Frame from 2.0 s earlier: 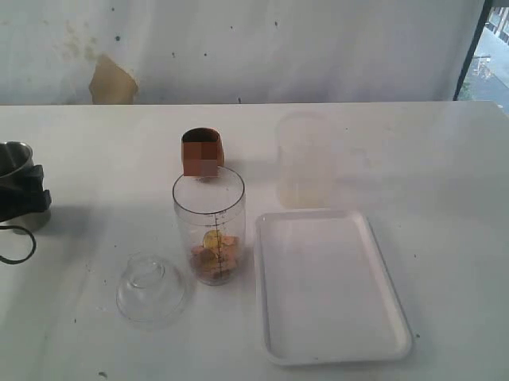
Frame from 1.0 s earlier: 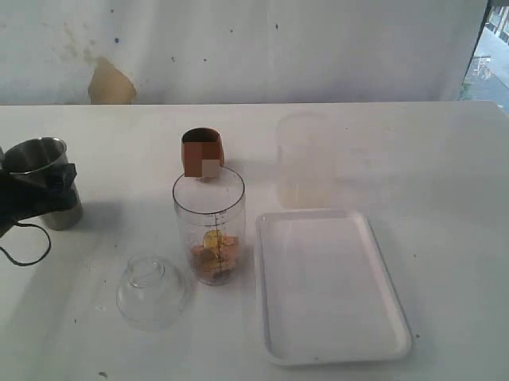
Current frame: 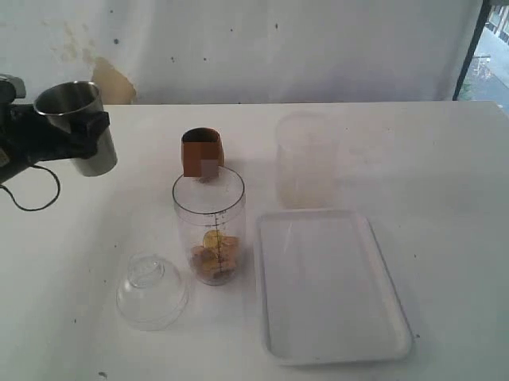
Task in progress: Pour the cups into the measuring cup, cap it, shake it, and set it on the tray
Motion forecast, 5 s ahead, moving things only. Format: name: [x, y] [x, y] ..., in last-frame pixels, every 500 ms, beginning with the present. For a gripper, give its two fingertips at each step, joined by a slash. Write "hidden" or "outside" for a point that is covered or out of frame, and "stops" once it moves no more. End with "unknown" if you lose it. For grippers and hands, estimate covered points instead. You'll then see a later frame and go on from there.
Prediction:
stainless steel cup: [80, 128] [129, 117] [184, 115] [193, 126] [193, 123] [193, 121] stops
robot's left gripper: [62, 106]/[107, 117] [139, 74]/[175, 97] [183, 83]/[210, 118] [200, 97]/[217, 143] [200, 93]/[213, 150] [201, 91]/[211, 151] [202, 90]/[210, 152] [205, 88]/[209, 153] [207, 87]/[208, 152] [206, 83]/[207, 147] [207, 82]/[206, 145]

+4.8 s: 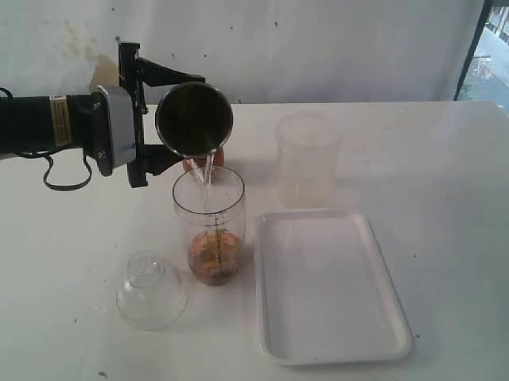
stainless steel cup: [194, 118] [193, 119] [192, 113] [191, 109] [190, 103] [191, 101] [192, 103] [193, 106] [184, 109] [144, 112] [104, 115]
robot's left gripper: [207, 82]/[206, 145] [205, 84]/[204, 146] [201, 83]/[207, 147] [207, 84]/[199, 138] [208, 80]/[200, 132] [209, 82]/[199, 130] [212, 91]/[205, 141] [211, 87]/[205, 138] [205, 75]/[209, 135] [153, 33]/[192, 70] [89, 97]/[131, 99]

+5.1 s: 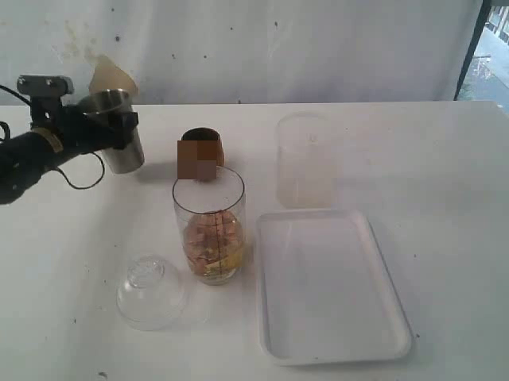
stainless steel cup: [114, 131] [135, 141] [133, 142] [132, 144] stops
robot's left gripper: [99, 112]/[139, 115] [126, 119]/[161, 134] [122, 121]/[165, 139] [114, 139]/[158, 155] [73, 97]/[129, 116] [73, 57]/[73, 57] outside [23, 119]/[24, 119] [107, 221]/[146, 244] [125, 246]/[159, 279] [128, 246]/[164, 278]

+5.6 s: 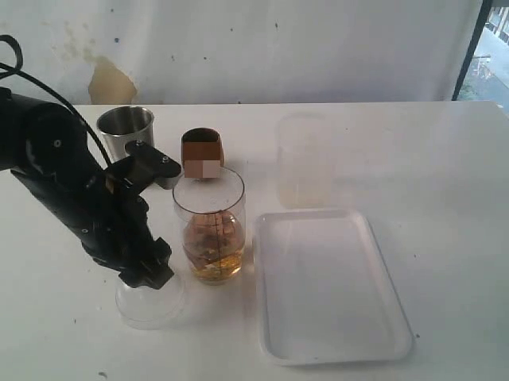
clear domed shaker lid: [151, 291] [151, 291] [149, 288] [135, 242] [152, 139] [200, 150] [206, 163] [206, 175] [199, 170] [209, 177] [209, 180]
robot's left gripper: [135, 254]/[167, 284] [137, 260]/[168, 290] [136, 269]/[158, 290] [108, 222]/[129, 246] [125, 97]/[152, 118] [175, 123]/[198, 142] [187, 130]/[206, 160] [190, 146]/[207, 176] [182, 141]/[198, 171] [196, 150]/[212, 180] [195, 152]/[210, 182]

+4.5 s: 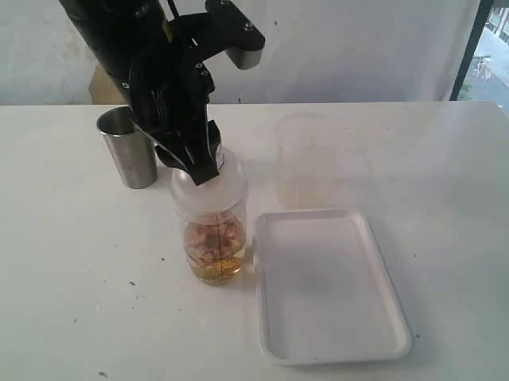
robot's left gripper: [196, 150]/[212, 180] [195, 152]/[210, 182] [207, 137]/[232, 179] [215, 115]/[224, 131] [234, 134]/[235, 134] [242, 140]/[242, 140] [233, 71]/[233, 71] [210, 125]/[211, 126] [235, 137]/[235, 137] [225, 99]/[225, 99] [238, 140]/[238, 140]

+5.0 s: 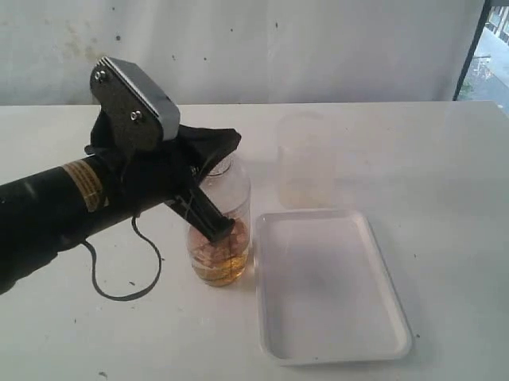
robot's left gripper: [238, 140]/[238, 140] [223, 139]/[223, 139] [208, 140]/[208, 140] [195, 109]/[195, 109] [209, 133]/[209, 133] [215, 127]/[215, 127] [216, 135]/[216, 135] [126, 61]/[126, 61] [7, 129]/[7, 129] [11, 183]/[11, 183] outside

